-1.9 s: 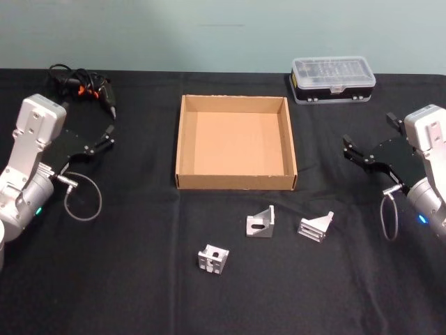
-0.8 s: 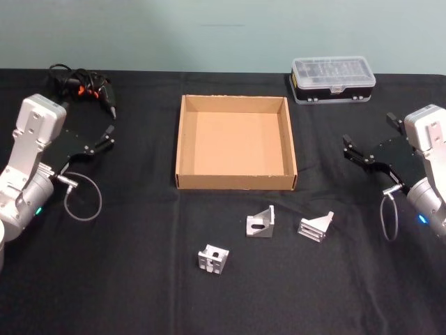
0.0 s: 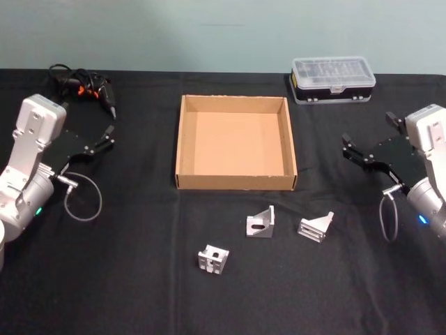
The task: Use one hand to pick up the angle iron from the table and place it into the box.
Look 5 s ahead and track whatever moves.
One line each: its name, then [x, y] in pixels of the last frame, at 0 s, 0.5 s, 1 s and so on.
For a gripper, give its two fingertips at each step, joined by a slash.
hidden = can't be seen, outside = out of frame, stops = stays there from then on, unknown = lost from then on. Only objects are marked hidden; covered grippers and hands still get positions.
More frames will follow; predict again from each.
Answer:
silver angle bracket: [316, 227] [316, 227] [316, 227] [316, 227] [316, 226] [316, 226] [316, 225] [316, 225] [319, 190] [305, 113] [270, 92]
robot's right gripper: [346, 138]/[387, 117] [338, 158]/[376, 132] [326, 227]/[356, 191] [313, 233]/[342, 201] [306, 237]/[334, 207] [302, 238]/[331, 208] [306, 232]/[326, 211] [308, 230]/[324, 213] [308, 205]/[325, 187] [294, 111]/[313, 95] [258, 97]/[274, 80]

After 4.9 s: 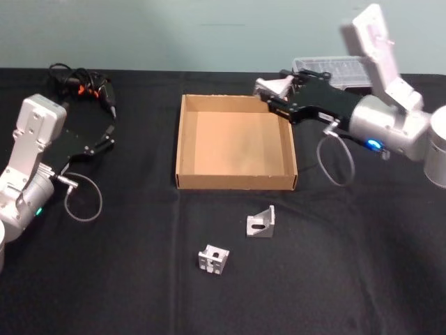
silver angle bracket: [274, 89] [252, 104] [251, 116] [249, 128] [248, 133] stops
robot's right gripper: [263, 95]/[281, 78] [244, 111]/[258, 94] [238, 126]/[251, 110] [235, 129]/[250, 110] [233, 134]/[255, 105] [239, 124]/[264, 95] [268, 199]/[282, 159] [267, 237]/[275, 197] [255, 237]/[264, 198] [253, 239]/[261, 200] [253, 232]/[259, 206]

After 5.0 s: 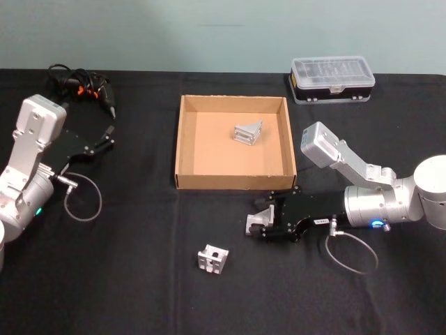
silver angle bracket: [261, 221] [259, 214] [253, 198] [231, 149] [218, 134] [218, 138] [217, 150] [216, 154] stops
robot's right gripper: [253, 232]/[259, 206] [255, 227]/[258, 210] [247, 210]/[252, 192] [221, 153]/[229, 137] [204, 140]/[213, 126] [206, 145]/[215, 131] [205, 146]/[216, 130] [201, 153]/[221, 124] [195, 139]/[217, 108] [216, 170]/[233, 133] [237, 224]/[238, 179]

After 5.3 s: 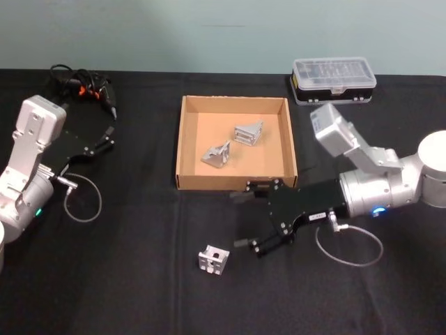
silver angle bracket: [213, 259] [213, 259] [213, 259] [213, 259] [213, 259] [213, 259] [212, 256] [211, 254] [213, 245] [225, 193] [240, 158]
robot's right gripper: [238, 245]/[234, 198] [230, 265]/[223, 217] [221, 276]/[221, 226] [211, 281]/[214, 233] [206, 286]/[209, 240] [206, 286]/[209, 240] [205, 278]/[207, 247] [208, 266]/[208, 257] [208, 264]/[209, 257] [215, 209]/[216, 203] [243, 143]/[246, 138]

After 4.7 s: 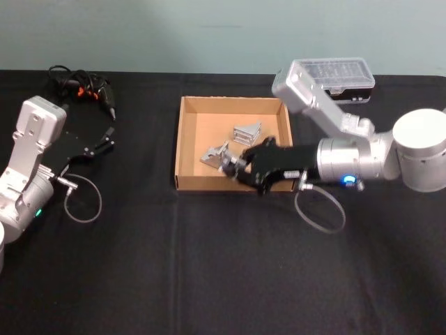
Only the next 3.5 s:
silver angle bracket: [232, 163] [245, 154] [257, 145] [262, 153] stops
robot's right gripper: [226, 172]/[228, 166] [250, 139]/[253, 134] [255, 148]/[258, 143] [253, 151]/[259, 141] [248, 158]/[263, 133] [242, 150]/[263, 117] [269, 129]/[300, 97] [285, 143]/[317, 112]

